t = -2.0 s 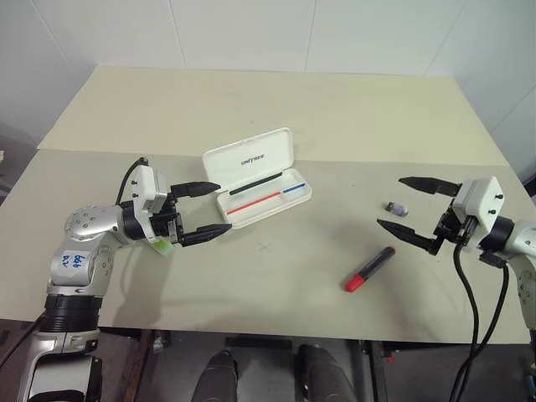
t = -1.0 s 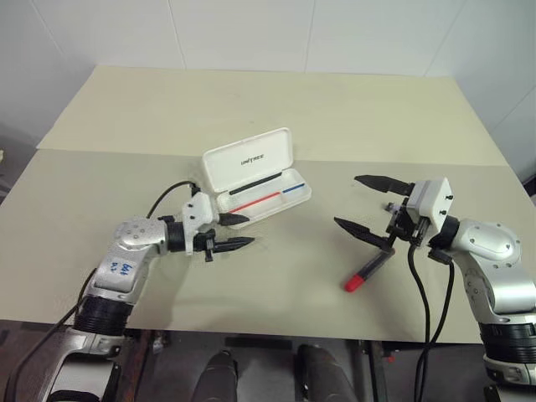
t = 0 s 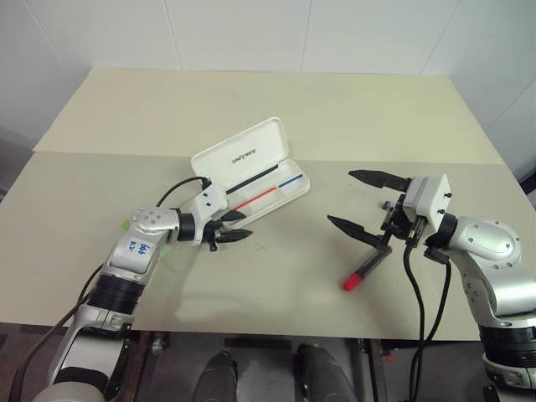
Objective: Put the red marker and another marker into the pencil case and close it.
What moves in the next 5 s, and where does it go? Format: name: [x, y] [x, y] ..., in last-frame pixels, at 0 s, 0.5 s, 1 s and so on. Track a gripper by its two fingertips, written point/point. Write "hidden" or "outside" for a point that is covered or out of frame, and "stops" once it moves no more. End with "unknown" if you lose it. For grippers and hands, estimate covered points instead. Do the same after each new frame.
white pencil case: [250, 174] [259, 179] [268, 206] [274, 224] [289, 222] [290, 229] stops
left gripper: [246, 216]/[252, 232] [247, 222]/[250, 229] [244, 248]/[246, 254] [245, 264]/[245, 271] [259, 261]/[260, 269] [257, 266]/[258, 273] [262, 258]/[257, 291] [250, 249]/[244, 295] [254, 228]/[247, 278] [266, 210]/[260, 261] [265, 213]/[259, 265]
right gripper: [348, 173]/[327, 216] [349, 165]/[327, 210] [349, 167]/[327, 211] [348, 168]/[327, 213] [348, 173]/[328, 217] [359, 199]/[343, 243] [356, 203]/[342, 250] [348, 203]/[336, 249] [365, 222]/[344, 248] [383, 248]/[353, 251] [377, 266]/[350, 265]

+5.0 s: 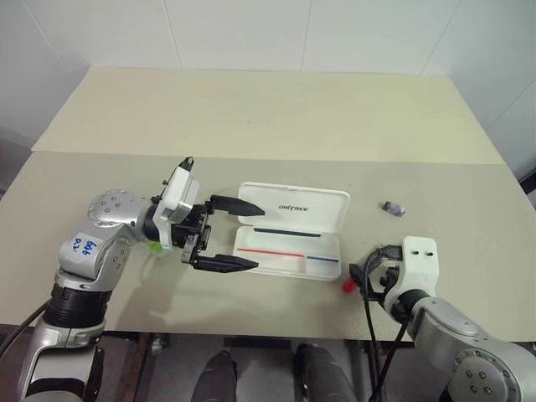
black marker with red cap: [369, 269] [363, 262] [430, 245] [375, 187] [313, 207] [286, 238] [283, 239] [287, 240] stops
left gripper: [265, 213]/[259, 265] [260, 210]/[254, 262] [261, 208]/[256, 260] [233, 204]/[233, 254] [212, 203]/[215, 251] [208, 207]/[212, 254] [215, 204]/[219, 251] [216, 201]/[223, 247] [206, 197]/[222, 239] [164, 206]/[199, 222] [120, 228]/[164, 220]
right gripper: [377, 266]/[350, 265] [368, 265]/[356, 269] [437, 248]/[425, 252] [384, 189]/[372, 199] [320, 206]/[314, 219] [291, 233]/[289, 245] [287, 226]/[287, 245] [296, 213]/[293, 247] [308, 200]/[302, 246] [340, 177]/[327, 224] [337, 167]/[326, 215]

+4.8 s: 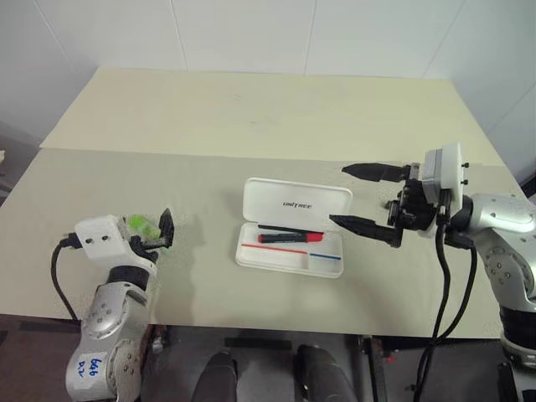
green highlighter: [148, 236] [148, 236] [148, 236] [152, 233] [172, 207] [196, 175] [228, 164] [253, 213] [274, 254] [281, 254] [282, 260]
left gripper: [122, 218]/[167, 209] [116, 245]/[160, 237] [132, 240]/[170, 231] [148, 238]/[168, 228] [167, 212]/[183, 208] [188, 179]/[203, 183] [217, 165]/[230, 178] [244, 207]/[250, 223] [268, 244]/[266, 262] [276, 243]/[274, 262] [279, 238]/[276, 265]
right gripper: [342, 169]/[329, 216] [330, 164]/[322, 214] [327, 162]/[320, 214] [324, 167]/[316, 218] [337, 165]/[326, 216] [354, 162]/[340, 211] [379, 162]/[360, 208] [384, 168]/[362, 213] [389, 175]/[363, 220] stops

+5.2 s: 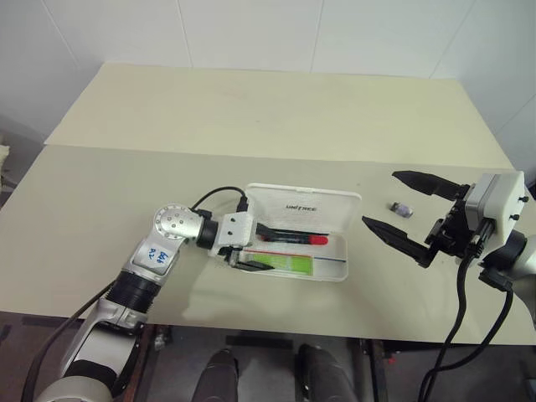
white pencil case: [299, 231] [292, 237] [292, 237] [288, 236] stops
black marker with red cap: [295, 239] [292, 255] [292, 255] [287, 255] stops
small purple eraser: [402, 210] [402, 210] [402, 210] [397, 207] [396, 207] [394, 207] [382, 213] [359, 234] [327, 253] [321, 258] [321, 265]
left gripper: [279, 235]/[275, 268] [281, 237]/[272, 279] [285, 224]/[279, 270] [278, 194]/[279, 245] [264, 164]/[273, 212] [240, 170]/[246, 216] [228, 178]/[232, 223] [217, 196]/[222, 239] [220, 216]/[225, 257] [224, 217]/[229, 260] [225, 215]/[230, 258]
right gripper: [392, 173]/[362, 218] [391, 174]/[362, 217] [389, 175]/[360, 211] [420, 176]/[393, 205] [403, 186]/[383, 209] [389, 199]/[375, 218] [380, 208]/[374, 216] [355, 229]/[351, 239] [323, 246]/[320, 258] [318, 252]/[314, 264] [320, 258]/[317, 270]

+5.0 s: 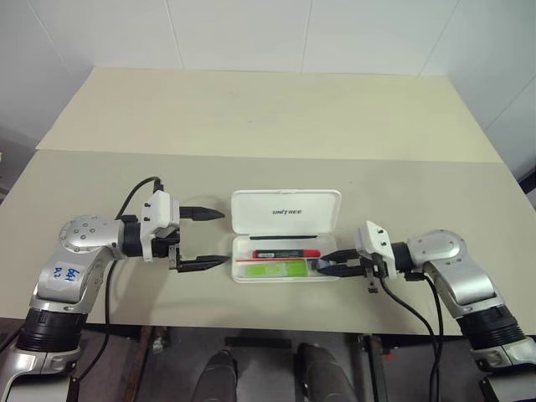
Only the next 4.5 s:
white pencil case: [287, 236] [287, 236] [287, 236] [287, 236] [287, 236] [287, 236] [289, 255] stops
black marker with red cap: [286, 255] [284, 242] [286, 245] [286, 244] [286, 244] [286, 244] [286, 244] hidden hidden hidden
left gripper: [225, 215]/[230, 258] [228, 211]/[232, 254] [224, 213]/[229, 255] [213, 216]/[215, 228] [199, 193]/[200, 196] [244, 188]/[245, 193] [254, 219]/[254, 223] [281, 256]/[281, 260] [292, 261]/[291, 264] [262, 199]/[261, 204]
right gripper: [320, 258]/[317, 270] [316, 237]/[316, 279] [326, 214]/[323, 259] [362, 205]/[350, 246] [365, 202]/[350, 243] [363, 199]/[347, 240] [363, 202]/[345, 242] stops

